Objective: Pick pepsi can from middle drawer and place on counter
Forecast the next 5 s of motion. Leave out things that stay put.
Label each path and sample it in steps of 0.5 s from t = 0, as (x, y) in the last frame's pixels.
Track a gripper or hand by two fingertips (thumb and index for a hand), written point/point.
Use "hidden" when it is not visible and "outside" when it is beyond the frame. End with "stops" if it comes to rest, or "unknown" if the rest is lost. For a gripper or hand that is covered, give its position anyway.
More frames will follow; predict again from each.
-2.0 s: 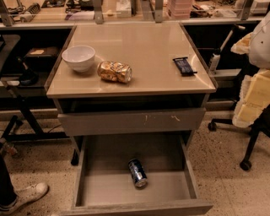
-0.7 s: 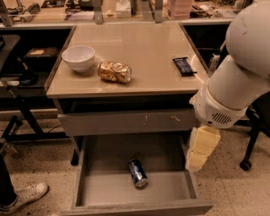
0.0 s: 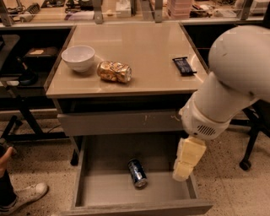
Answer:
robot gripper: (179, 178)/(182, 115) (152, 188)/(160, 132) (142, 191)/(151, 139) (130, 189)/(143, 144) (120, 183)/(137, 144) (121, 182)/(138, 145) (119, 178)/(138, 146) (120, 176)/(140, 149) (121, 178)/(140, 155) (121, 180)/(140, 161) (120, 182)/(139, 165)
human hand: (1, 149)/(12, 148) (2, 149)/(13, 149) (0, 152)/(7, 151) (3, 154)/(18, 150) outside (6, 164)/(20, 162) (19, 166)/(33, 164) outside outside (0, 164)/(11, 160) (1, 164)/(12, 162)

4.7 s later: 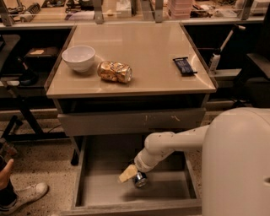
blue pepsi can: (138, 173) (138, 173) (135, 175) (132, 177) (131, 178) (131, 178) (133, 173) (136, 165) (138, 161) (145, 160) (150, 157)
robot gripper: (121, 181)/(140, 162) (119, 183)/(138, 166) (122, 183)/(137, 169) (126, 181)/(136, 172) (126, 181)/(135, 173) (126, 181)/(135, 173) (128, 177)/(137, 169) (131, 170)/(141, 160) (132, 166)/(143, 156) (138, 166)/(150, 155) (143, 163)/(156, 152)

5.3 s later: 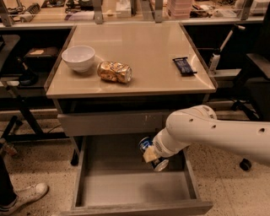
blue pepsi can: (154, 154) (156, 151) (162, 141) (164, 132) (167, 123) (170, 106) (170, 84) (167, 75) (165, 70) (163, 66) (161, 67)
robot gripper: (146, 160)/(159, 148) (148, 157)/(162, 145) (153, 148)/(168, 135) (155, 140)/(171, 126) (158, 130)/(175, 116) (161, 114)/(178, 99) (160, 92)/(178, 78) (158, 82)/(174, 68) (156, 76)/(172, 63) (154, 73)/(170, 60) (153, 73)/(168, 61)

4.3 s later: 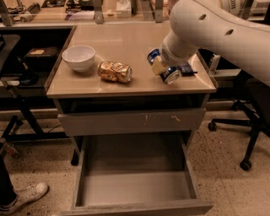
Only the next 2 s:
blue pepsi can: (164, 66) (162, 67) (160, 68) (158, 68) (157, 68)
robot gripper: (155, 73)/(171, 60) (153, 73)/(169, 61) (152, 73)/(166, 61) stops

